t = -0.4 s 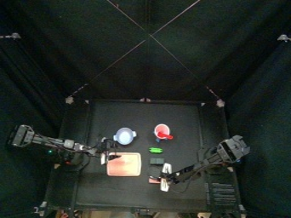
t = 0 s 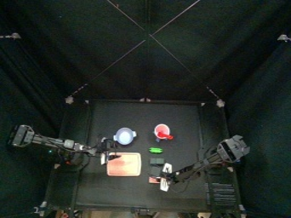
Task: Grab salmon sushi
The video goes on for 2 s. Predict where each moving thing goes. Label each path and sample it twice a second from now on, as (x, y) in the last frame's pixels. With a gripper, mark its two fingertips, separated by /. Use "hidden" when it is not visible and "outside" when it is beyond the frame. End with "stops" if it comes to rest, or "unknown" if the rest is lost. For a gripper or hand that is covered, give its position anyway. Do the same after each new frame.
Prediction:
right gripper: (150, 178)/(150, 174) (151, 183)/(152, 170) (150, 186)/(152, 172) (151, 184)/(152, 175) (151, 183)/(152, 177)

